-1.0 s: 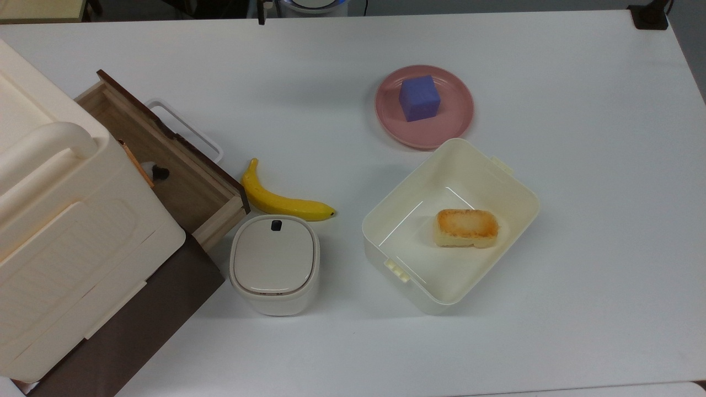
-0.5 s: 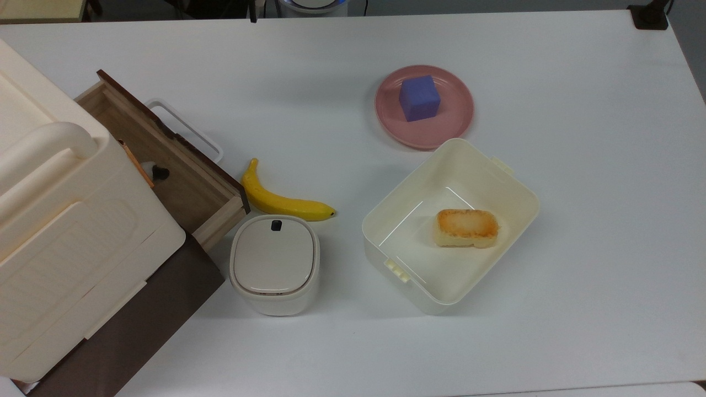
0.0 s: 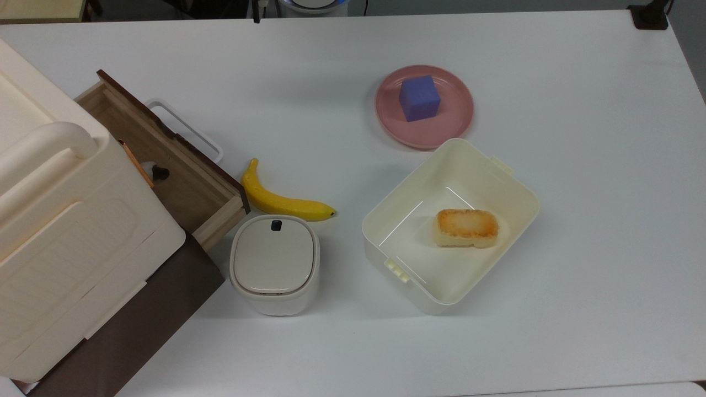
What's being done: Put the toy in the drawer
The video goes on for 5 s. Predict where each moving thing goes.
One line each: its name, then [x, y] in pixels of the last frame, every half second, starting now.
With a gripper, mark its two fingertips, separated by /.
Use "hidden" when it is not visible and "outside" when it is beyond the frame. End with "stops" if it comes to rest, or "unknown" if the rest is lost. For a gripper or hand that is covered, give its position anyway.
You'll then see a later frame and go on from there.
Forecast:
black robot gripper: [189, 12]/[257, 23] [190, 12]/[258, 23] [190, 12]/[258, 23] [190, 12]/[258, 23] [190, 12]/[259, 23] [190, 12]/[259, 23] [187, 13]/[256, 26] [160, 39]/[227, 61] [117, 85]/[178, 117] [100, 114]/[155, 150] [107, 138]/[157, 173]

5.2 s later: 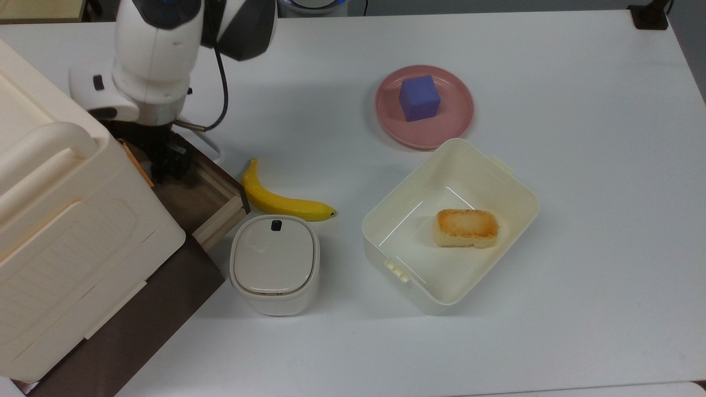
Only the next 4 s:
small grey and black toy: [151, 172] [148, 176] [146, 179] [145, 182] stops
black robot gripper: [109, 147]/[158, 182] [121, 155]/[167, 187] [119, 155]/[165, 188] [110, 150]/[159, 185] [106, 137]/[159, 172] [130, 84]/[189, 119] [153, 40]/[214, 73] outside outside

